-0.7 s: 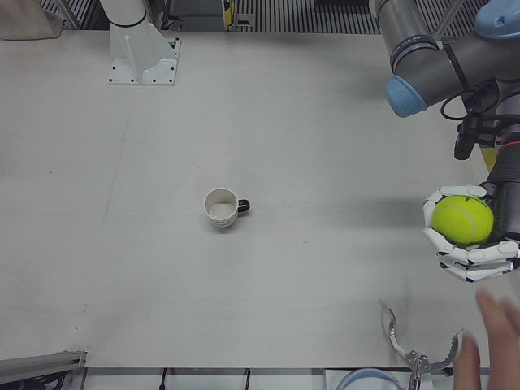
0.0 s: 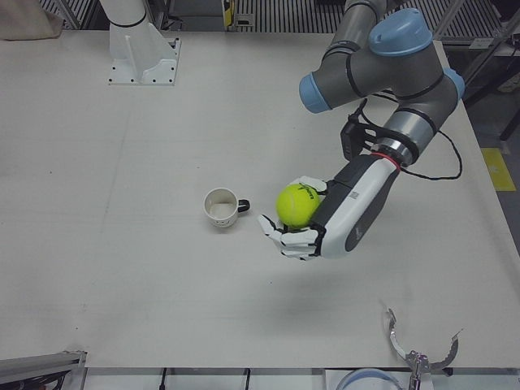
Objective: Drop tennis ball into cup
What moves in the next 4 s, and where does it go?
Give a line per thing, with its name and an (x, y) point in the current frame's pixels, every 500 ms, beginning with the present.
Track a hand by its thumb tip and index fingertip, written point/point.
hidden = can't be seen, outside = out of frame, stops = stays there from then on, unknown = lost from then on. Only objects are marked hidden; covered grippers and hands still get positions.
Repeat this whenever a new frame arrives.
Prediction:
yellow tennis ball: (298, 206) (273, 193) (248, 181) (224, 177) (204, 174) (203, 174) (203, 189) (214, 200) (223, 210)
left robot hand: (291, 185)/(261, 216) (269, 176)/(241, 201) (246, 167)/(221, 186) (223, 164)/(199, 181) (205, 161)/(179, 183) (204, 161)/(164, 217) (198, 163)/(167, 217) (212, 163)/(181, 227) (224, 163)/(193, 236)

